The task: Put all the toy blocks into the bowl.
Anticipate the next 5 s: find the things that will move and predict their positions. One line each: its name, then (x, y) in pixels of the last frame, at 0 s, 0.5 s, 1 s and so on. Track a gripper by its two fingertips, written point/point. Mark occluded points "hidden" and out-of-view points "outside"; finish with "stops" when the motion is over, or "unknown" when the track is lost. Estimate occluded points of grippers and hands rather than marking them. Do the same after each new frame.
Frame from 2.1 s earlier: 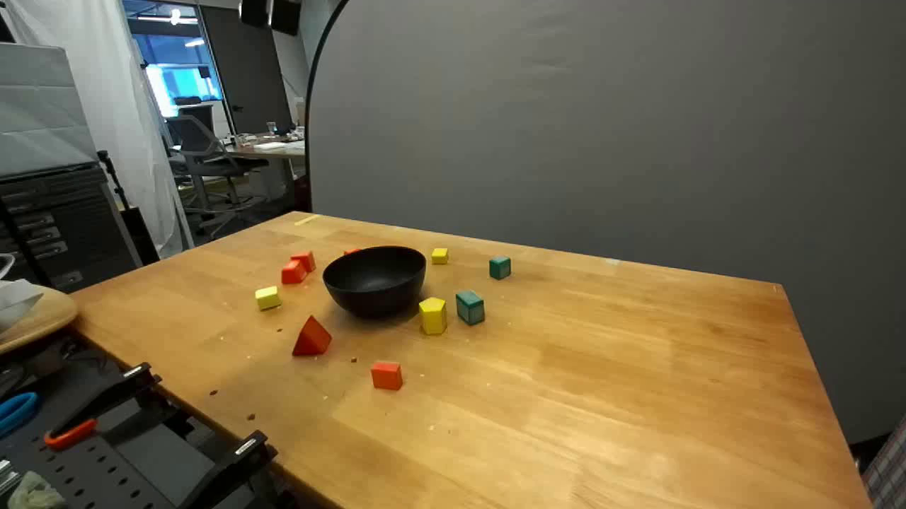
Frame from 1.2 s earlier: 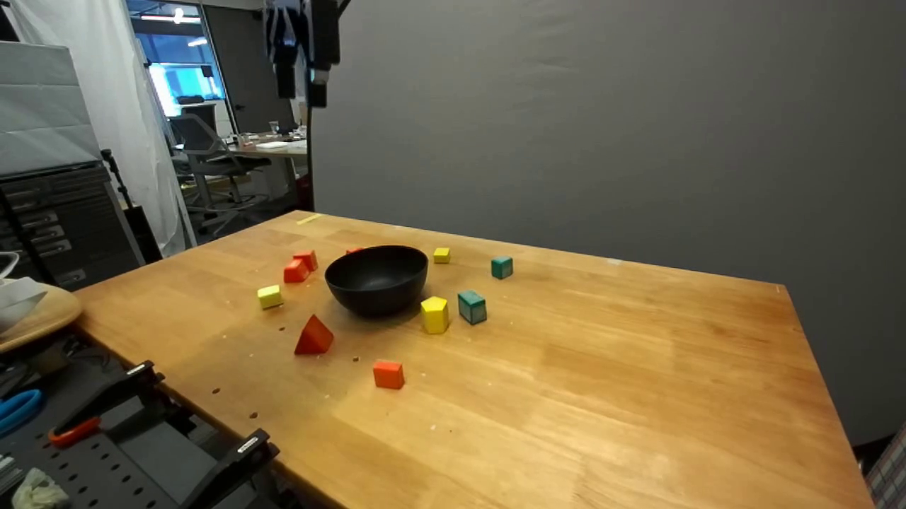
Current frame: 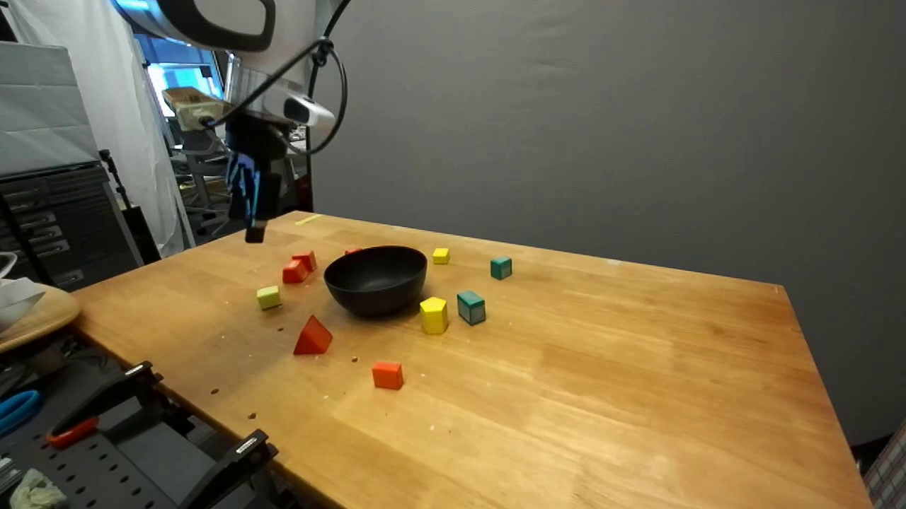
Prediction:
black bowl: (375, 281) (375, 281) (375, 281) (375, 281) (375, 281) (394, 279) (416, 276) (413, 276) (407, 275) (376, 268) (352, 275)
pale yellow rectangular block: (269, 297) (269, 297) (268, 298) (267, 299) (284, 287) (315, 254) (350, 220) (373, 239) (392, 266) hidden (341, 279)
gripper: (255, 242)/(237, 221) (264, 290)/(247, 272) (282, 295)/(265, 276) (273, 313)/(262, 297) (277, 305)/(272, 297) (342, 267)/(336, 258) (348, 229)/(341, 220) (379, 253)/(372, 244) (394, 280)/(387, 271) (351, 297)/(344, 288) (337, 297)/(331, 286)

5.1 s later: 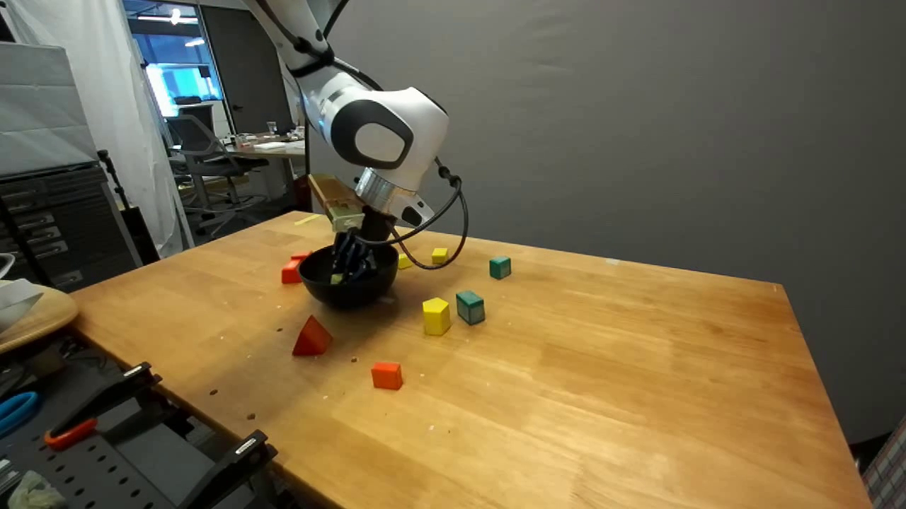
red faceted block: (294, 273) (294, 273) (294, 273) (294, 273) (294, 273) (294, 273) (294, 273) (290, 273) (283, 263) (300, 247) (333, 241)
gripper: (341, 298)/(335, 287) (362, 299)/(347, 282) (356, 242)/(330, 225) (290, 208)/(254, 201) (290, 209)/(252, 210) (294, 235)/(256, 236) (298, 268)/(260, 268) (303, 279)/(270, 280) (297, 275)/(279, 275) (299, 253)/(283, 250) (351, 248)/(336, 242)

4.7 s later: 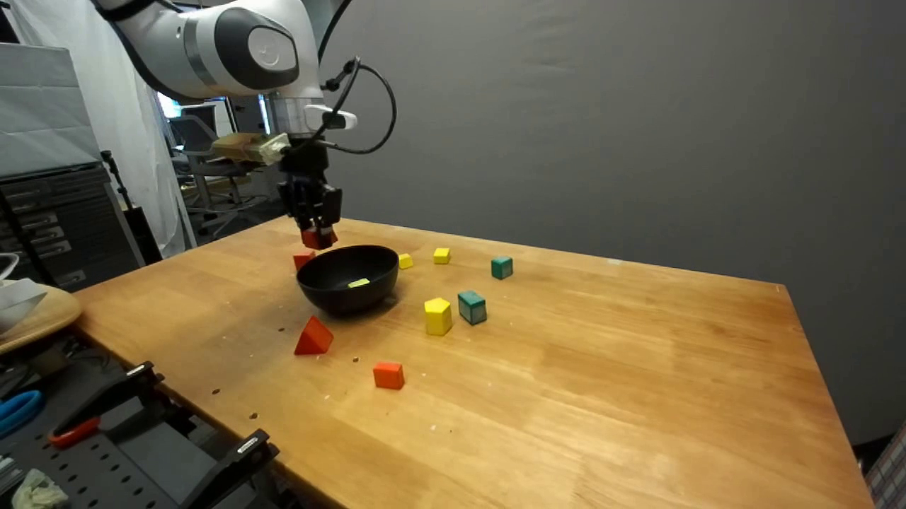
red faceted block: (320, 238) (344, 244) (344, 257) (342, 271) (340, 284) stops
red pyramid block: (313, 338) (313, 338) (313, 338) (313, 338) (313, 338) (313, 338) (313, 338) (313, 338) (313, 340) (306, 331) (315, 283)
gripper: (325, 247)/(309, 243) (353, 254)/(339, 247) (347, 276)/(330, 264) (321, 259)/(293, 241) (292, 291)/(270, 265) (280, 304)/(268, 273) (280, 336)/(288, 294) (302, 352)/(310, 309) (304, 356)/(309, 326) (307, 348)/(307, 327) (304, 290)/(298, 276)

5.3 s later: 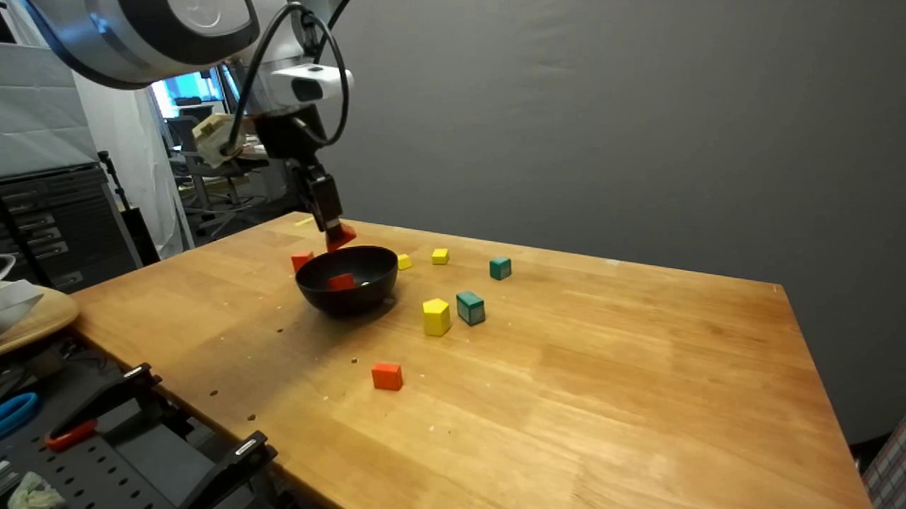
red pyramid block: (338, 236) (372, 236) (371, 265) (367, 271) stops
gripper: (341, 237)/(331, 227) (376, 236)/(363, 227) (378, 266)/(362, 255) (353, 233)/(321, 220) (304, 193)/(265, 186) (319, 227)/(277, 226) (325, 237)/(284, 240) (336, 251)/(299, 251) (329, 261)/(311, 261) (324, 248)/(299, 247) (322, 257)/(284, 252)

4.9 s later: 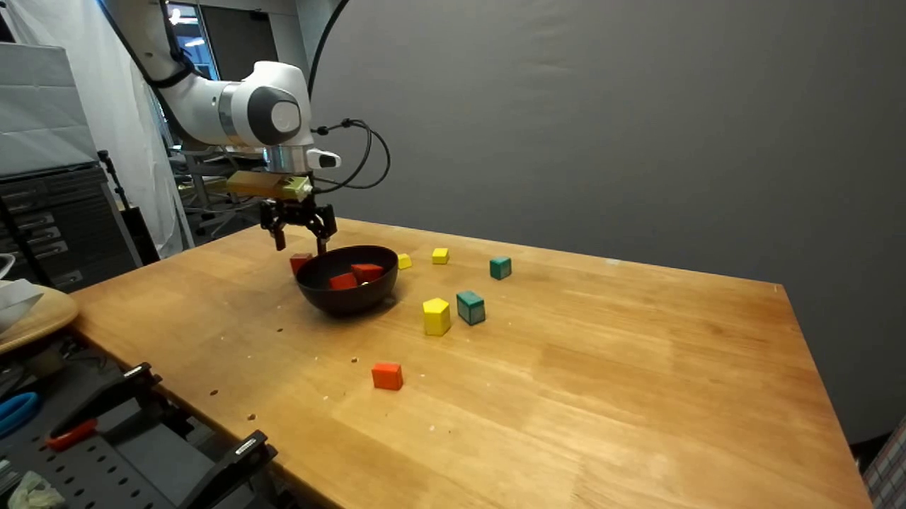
red wedge block: (302, 264) (306, 256) (309, 248) (345, 245) (361, 264) (360, 272) stops
gripper: (323, 253)/(284, 249) (314, 274)/(289, 271) (318, 261)/(300, 259) (362, 243)/(344, 241) (366, 284)/(344, 278) (364, 248)/(327, 239) (354, 180)/(316, 184) (352, 224)/(318, 222) (356, 248)/(326, 241) (365, 253)/(336, 246) (363, 268)/(337, 262)

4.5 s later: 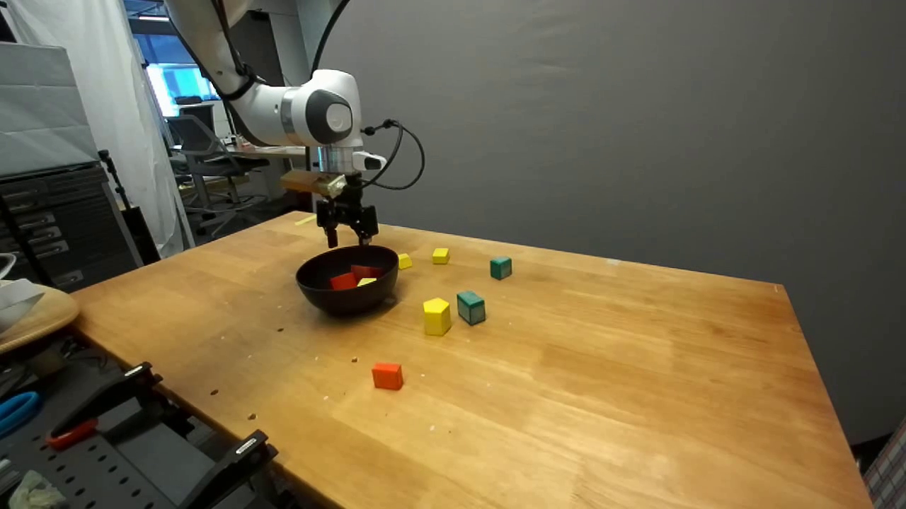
small orange-red block: hidden hidden (351, 247) (342, 266) (332, 284) (328, 293) stops
gripper: (365, 254)/(336, 247) (363, 268)/(338, 262) (361, 261)/(347, 257) (359, 244)/(347, 237) (348, 277)/(337, 265) (351, 261)/(331, 238) (383, 252)/(361, 230) (510, 230)/(477, 219) (535, 237)/(497, 235) (513, 263)/(480, 252) (513, 277)/(490, 268)

